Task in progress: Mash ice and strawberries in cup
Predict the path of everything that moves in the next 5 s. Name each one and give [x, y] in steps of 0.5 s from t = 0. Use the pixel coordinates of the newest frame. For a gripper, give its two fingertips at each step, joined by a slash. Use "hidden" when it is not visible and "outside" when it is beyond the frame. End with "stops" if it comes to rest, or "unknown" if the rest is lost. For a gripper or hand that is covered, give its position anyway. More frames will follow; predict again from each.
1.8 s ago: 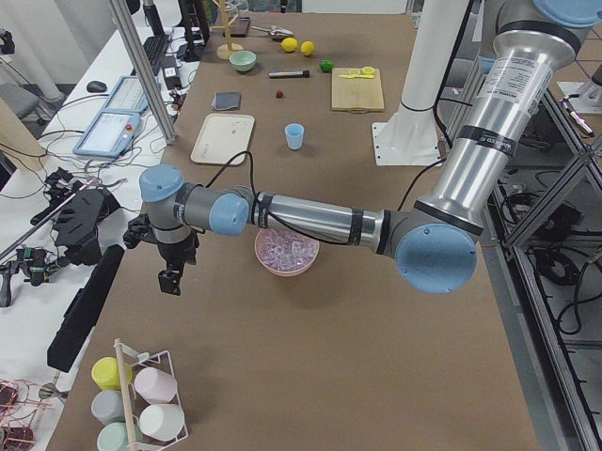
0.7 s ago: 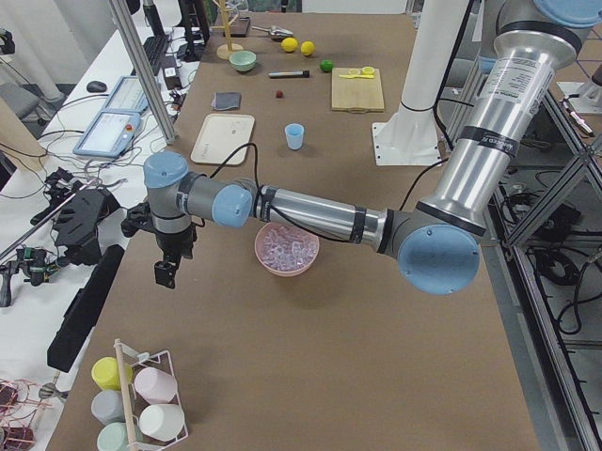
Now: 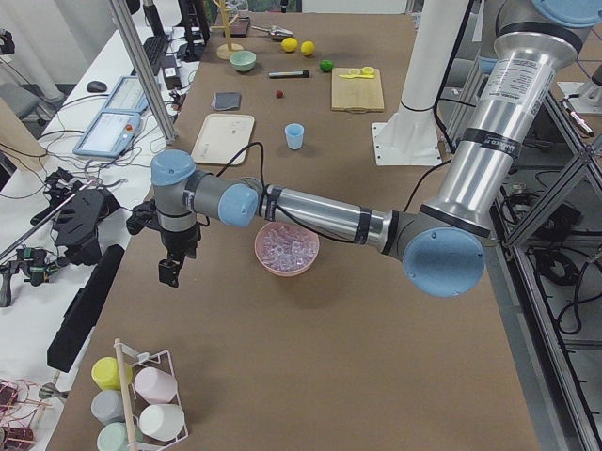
robot's left gripper: [175, 285]/[192, 259] [187, 274]/[203, 247] [200, 253]/[215, 227] [229, 238]/[243, 214] [250, 231]/[265, 210] [263, 245]/[279, 226] [265, 247]/[281, 229] [267, 251]/[285, 234] [269, 255]/[288, 239] [274, 250]/[282, 243] [275, 245]/[275, 245]

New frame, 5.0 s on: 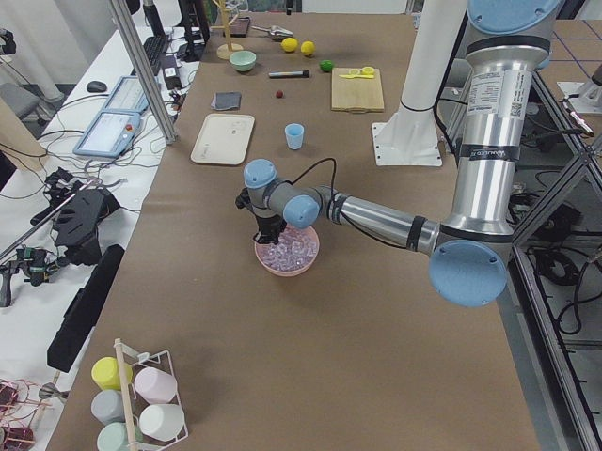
clear ice cube: [285, 247] [285, 247] [285, 247] [285, 247] [285, 247] [285, 247] [284, 248] [284, 247] [285, 240] [279, 225] [265, 201]
robot's left gripper: [275, 245]/[275, 245] [269, 248]/[280, 238] [266, 251]/[287, 235] [268, 252]/[290, 237] [269, 252]/[291, 239] [268, 254]/[292, 242] [271, 257]/[292, 246] [280, 253]/[286, 250] [281, 248]/[287, 245] [276, 230]/[282, 226] [256, 190]/[262, 187]

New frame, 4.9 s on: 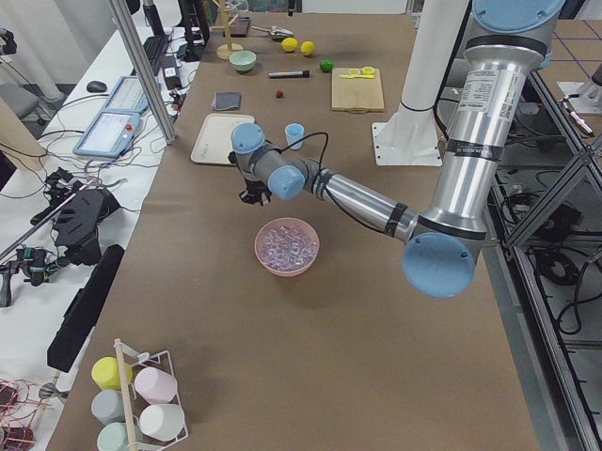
robot's left gripper: [260, 202]/[266, 199] [251, 152]/[256, 149] [260, 130]/[264, 127] [273, 129]/[276, 126] [290, 128]/[293, 124] [296, 129]/[300, 125] [290, 131]/[300, 121] [268, 133]/[284, 118] [244, 151]/[264, 138] [229, 184]/[252, 172] [241, 220]/[266, 208]

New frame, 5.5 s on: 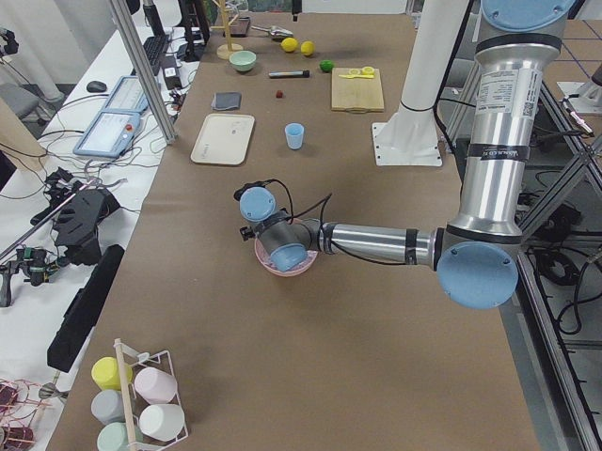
robot's left gripper: [253, 235]/[278, 223] [266, 242]/[290, 232] [272, 242]/[296, 233] [273, 243]/[298, 234] [277, 246]/[301, 238] [281, 247]/[304, 239] [286, 250]/[305, 243] [294, 248]/[297, 247] [288, 243]/[289, 243] [276, 242]/[289, 236] [270, 246]/[294, 235]

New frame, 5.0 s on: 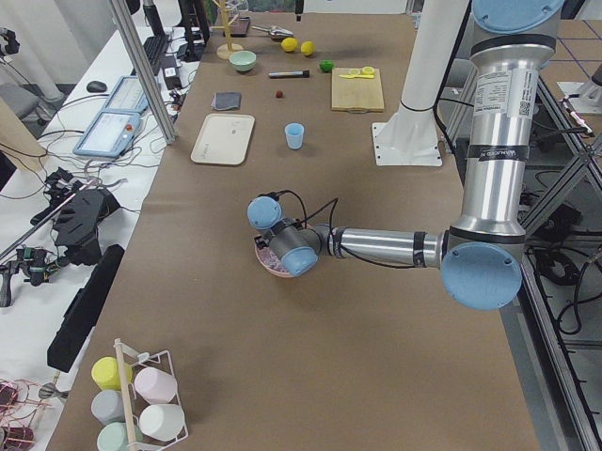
robot's left gripper: [270, 246]/[294, 235] [274, 244]/[293, 236] [277, 242]/[296, 235] [278, 243]/[297, 236] [284, 242]/[294, 239] [289, 239]/[289, 239] [286, 238]/[286, 238] [277, 250]/[295, 242] stops

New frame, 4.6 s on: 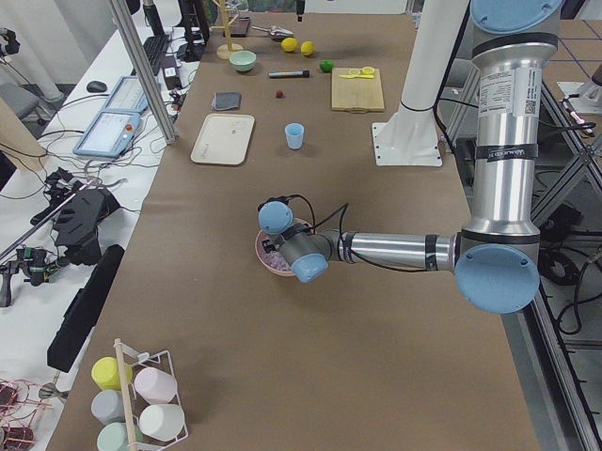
robot's left gripper: [277, 249]/[301, 240] [282, 252]/[302, 245] [286, 252]/[300, 247] [282, 251]/[304, 244] [281, 249]/[306, 241] [283, 247]/[308, 240] [293, 247]/[302, 245] [301, 244]/[301, 244] [301, 243]/[301, 243] [291, 253]/[308, 246] [278, 254]/[303, 244]

